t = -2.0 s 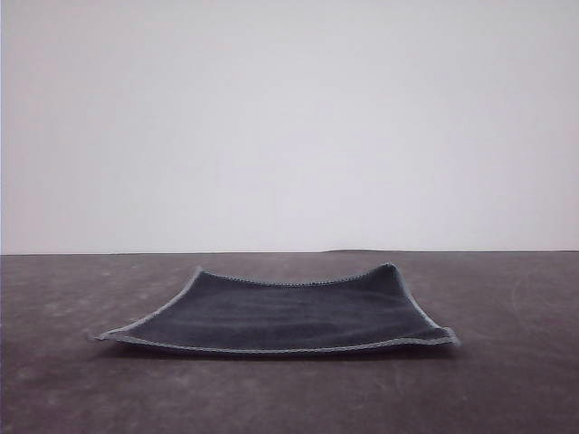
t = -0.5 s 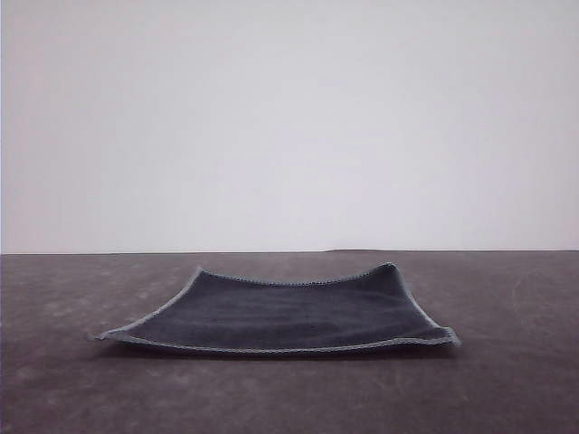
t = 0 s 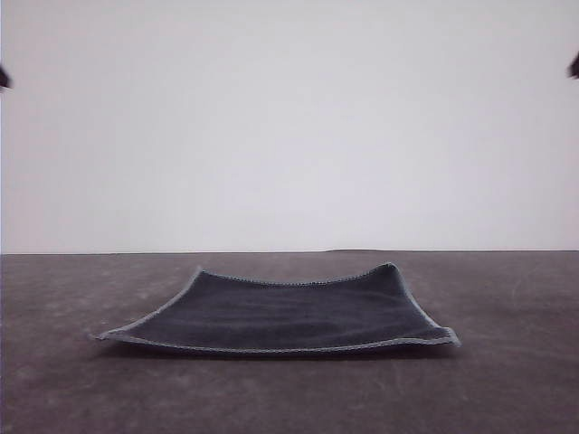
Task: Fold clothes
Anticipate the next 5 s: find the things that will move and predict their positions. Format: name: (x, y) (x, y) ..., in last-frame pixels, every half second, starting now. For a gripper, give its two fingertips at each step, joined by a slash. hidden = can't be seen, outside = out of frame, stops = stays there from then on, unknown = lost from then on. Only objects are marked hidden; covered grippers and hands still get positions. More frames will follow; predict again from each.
grey and purple cloth: (286, 315) (286, 315) (286, 315) (286, 315) (286, 315) (286, 315) (286, 315) (286, 311) (286, 303) (284, 305) (280, 309)
robot's left gripper: outside (85, 158)/(86, 157) (88, 188)/(114, 168) (100, 221)/(131, 197) (171, 265)/(197, 243) (190, 280)/(214, 258) (219, 272)/(219, 272) (212, 278)/(212, 278) (197, 269)/(197, 269) (172, 271)/(172, 271) (156, 266)/(156, 265)
robot's right gripper: outside (492, 188)/(492, 188) (466, 210)/(497, 227) (439, 199)/(472, 219) (390, 242)/(418, 262) (372, 261)/(398, 281) (377, 272)/(378, 273) (378, 272)/(378, 272) (386, 259)/(386, 259) (406, 274)/(407, 274) (409, 277)/(410, 278)

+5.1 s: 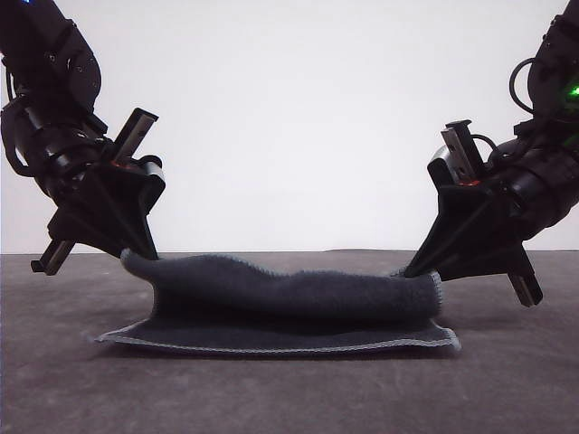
grey and purple cloth: (279, 310) (276, 319) (274, 325) (274, 325) (274, 325) (274, 325) (274, 325) (257, 319) (235, 312) (216, 305) (210, 309)
robot's left gripper: (151, 269)/(157, 260) (145, 273)/(165, 244) (144, 193)/(159, 166) (69, 91)/(95, 72) outside/(21, 152) outside/(26, 174) outside/(26, 174) outside/(26, 174) outside/(31, 172) (0, 186)/(33, 171) (4, 184)/(37, 169)
robot's right gripper: (406, 273)/(411, 283) (401, 261)/(420, 295) (416, 175)/(438, 206) (520, 28)/(550, 51) (496, 193)/(531, 221) (441, 270)/(472, 309) (405, 292)/(430, 326) (407, 301)/(407, 301) (289, 240)/(289, 241) (186, 249)/(186, 250) (172, 250)/(173, 252)

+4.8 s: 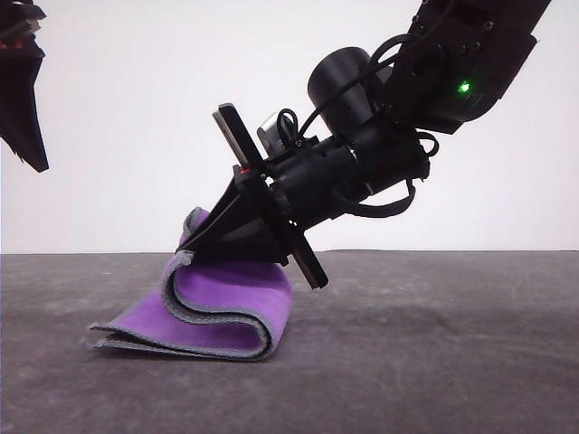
grey and purple cloth: (211, 305) (209, 316) stops
robot's left gripper: (4, 185)/(36, 170) (4, 184)/(37, 169) (5, 184)/(37, 169) outside/(24, 170) outside/(4, 171) outside outside (1, 121)/(2, 121) outside outside outside
robot's right gripper: (173, 252)/(173, 252) (157, 231)/(177, 264) (173, 213)/(193, 250) (357, 172)/(383, 191) (509, 99)/(542, 104) (537, 100)/(538, 100) (533, 97)/(534, 97) stops

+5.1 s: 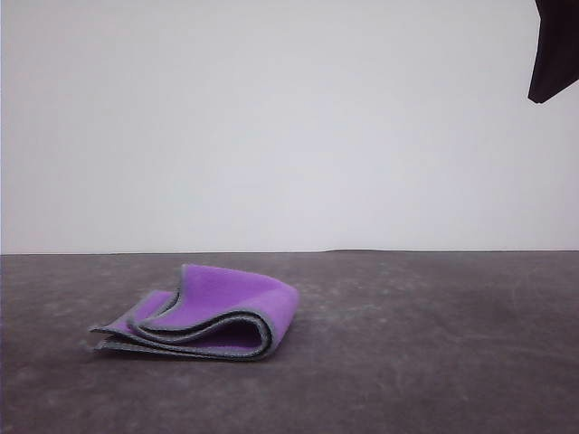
robot's right gripper: (532, 96)/(533, 97) (548, 69)/(548, 69) outside outside outside stops

